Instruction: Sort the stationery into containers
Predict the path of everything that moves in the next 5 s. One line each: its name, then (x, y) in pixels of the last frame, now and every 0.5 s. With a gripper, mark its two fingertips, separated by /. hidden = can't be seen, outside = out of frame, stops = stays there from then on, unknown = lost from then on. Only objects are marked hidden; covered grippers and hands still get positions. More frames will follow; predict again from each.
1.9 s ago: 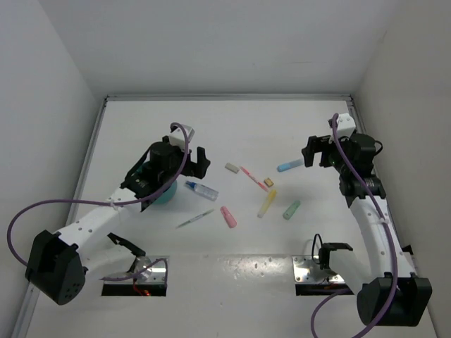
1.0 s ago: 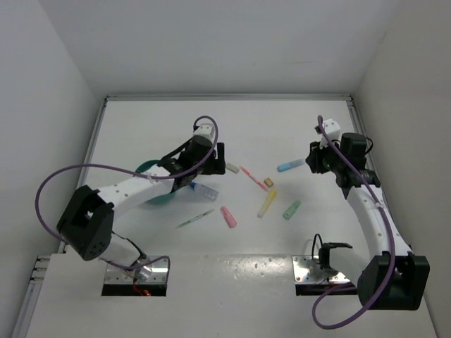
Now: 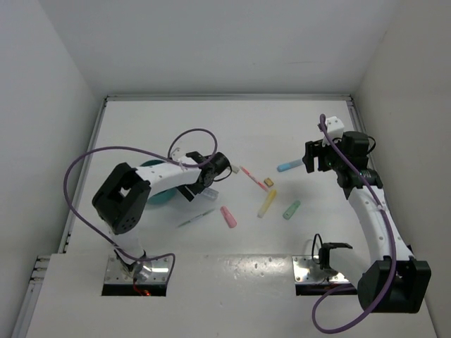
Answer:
clear spray bottle with blue cap: (202, 190) (202, 190) hidden hidden (142, 147) (144, 156) (146, 162) hidden (153, 175) (153, 175) hidden
robot's left gripper: (187, 193)/(201, 179) (194, 193)/(203, 184) (201, 174)/(208, 170) (143, 145)/(151, 140) (136, 153)/(144, 148) (139, 161)/(146, 157) (141, 166)/(147, 162) (139, 168)/(152, 160) (160, 141)/(173, 136) (213, 156)/(215, 156) (190, 164)/(208, 171)
robot's right gripper: (304, 158)/(323, 152) (305, 158)/(324, 153) (310, 157)/(320, 154) (313, 157)/(313, 157) (314, 156)/(314, 156) (314, 156)/(314, 156) (311, 157)/(316, 156) (311, 157)/(317, 155) (301, 164)/(303, 162) (268, 154)/(269, 153) (247, 180)/(252, 173)

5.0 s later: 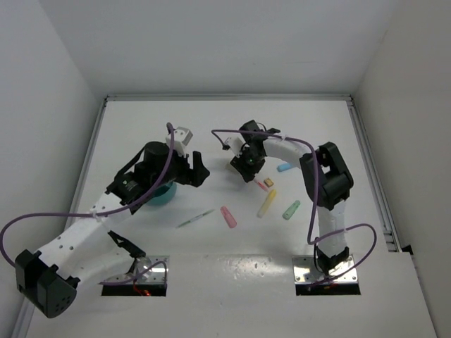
red pen: (254, 179) (254, 179) (244, 171) (198, 148) (169, 143) (158, 151) (160, 162) (166, 169) hidden (166, 170) (166, 170)
robot's left gripper: (190, 164)/(208, 171) (188, 177)/(205, 185) (184, 176)/(202, 184) (142, 161)/(164, 162) (128, 162)/(151, 159) (129, 162)/(152, 159) (129, 162)/(152, 159) (148, 162)/(160, 162) (180, 176)/(191, 175) (200, 203)/(211, 194) (188, 219)/(200, 208)
robot's right gripper: (247, 180)/(252, 173) (250, 178)/(252, 175) (246, 173)/(246, 173) (190, 136)/(190, 136) (166, 138)/(166, 138) (156, 147)/(156, 147) (159, 161)/(159, 160) (163, 165)/(163, 163) (204, 125)/(216, 117) (256, 148)/(257, 148) (268, 141)/(269, 141)

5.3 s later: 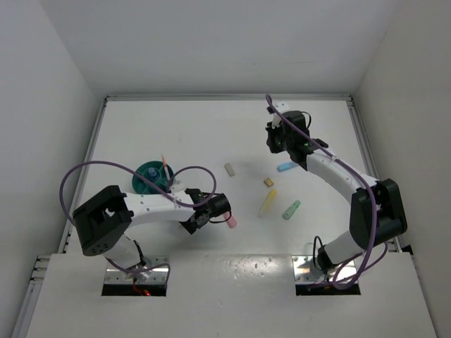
green and white pen: (195, 218) (195, 218) (195, 218) (195, 218) (195, 218) (197, 219) (202, 209) (202, 176) hidden hidden hidden
robot's left gripper: (192, 223)/(203, 212) (190, 222)/(200, 211) (209, 202)/(224, 190) (188, 194)/(198, 193) (199, 204)/(210, 206) (201, 208)/(209, 210) (207, 207)/(208, 207) (179, 141)/(180, 141) (149, 146)/(150, 145) (152, 150)/(153, 149) (150, 156)/(161, 150)

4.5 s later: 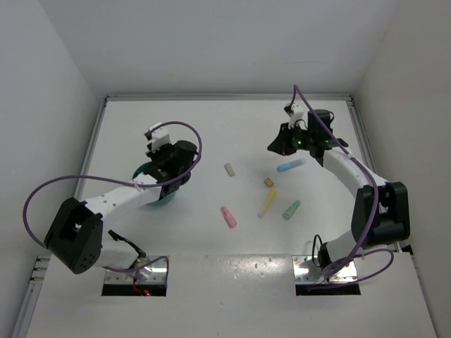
grey eraser: (230, 170) (230, 170) (230, 170) (230, 170) (230, 170) (230, 170) (230, 170) hidden hidden hidden (145, 166)
robot's left gripper: (153, 150)/(153, 150) (150, 156)/(162, 150) (170, 136)/(170, 136) (218, 167)/(234, 164) (230, 168)/(239, 165) (229, 168)/(237, 164) (225, 171)/(235, 168) (228, 169)/(231, 168) (176, 124)/(180, 123) (134, 154)/(138, 152) (139, 159)/(143, 157)
robot's right gripper: (269, 148)/(269, 148) (270, 147)/(270, 147) (274, 148)/(275, 148) (282, 152)/(283, 152) (282, 152)/(285, 151) (283, 151)/(287, 149) (283, 150)/(287, 149) (283, 150)/(287, 149) (284, 150)/(284, 150) stops

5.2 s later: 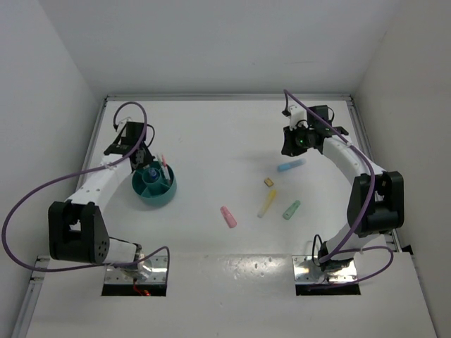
small tan eraser: (268, 182) (268, 182) (268, 182) (268, 182) (268, 182) (257, 176) (217, 155) (179, 164) (154, 152) (146, 153) (145, 157)
robot's left gripper: (142, 162)/(145, 160) (141, 167)/(148, 164) (137, 156)/(138, 155) (139, 156)/(158, 154) (143, 161)/(162, 160) (144, 161)/(163, 161) (135, 160)/(154, 159) (110, 163)/(130, 156) (105, 164)/(125, 156) stops
robot's right gripper: (283, 152)/(283, 152) (283, 152)/(284, 152) (281, 153)/(284, 152) (264, 180)/(271, 174) (267, 181)/(274, 174) (268, 183)/(270, 181) (228, 155)/(229, 153) (179, 165)/(179, 163) (154, 153)/(154, 151) (146, 156)/(146, 153) (146, 160)/(146, 158)

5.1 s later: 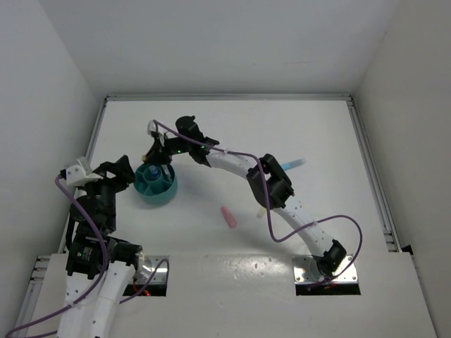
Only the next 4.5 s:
small tan eraser: (145, 158) hidden hidden hidden hidden (149, 166) stops
pink highlighter: (228, 217) (228, 217) (228, 217) (228, 217) (228, 217) (228, 217) (229, 217) (230, 217) (229, 217) (221, 203)
robot's left gripper: (106, 163)/(125, 155) (106, 162)/(125, 154) (106, 162)/(125, 155) (113, 159)/(122, 156) (181, 171)/(190, 170) (211, 207)/(232, 201) (216, 210)/(232, 205) (225, 211)/(240, 205) (222, 214)/(233, 211) (219, 200)/(224, 199)
robot's right gripper: (146, 160)/(146, 158) (145, 164)/(145, 158) (144, 163)/(144, 163) (136, 146)/(137, 145) (217, 116)/(224, 109) (267, 168)/(282, 157) (285, 152)/(291, 149) (287, 150)/(293, 148) stops

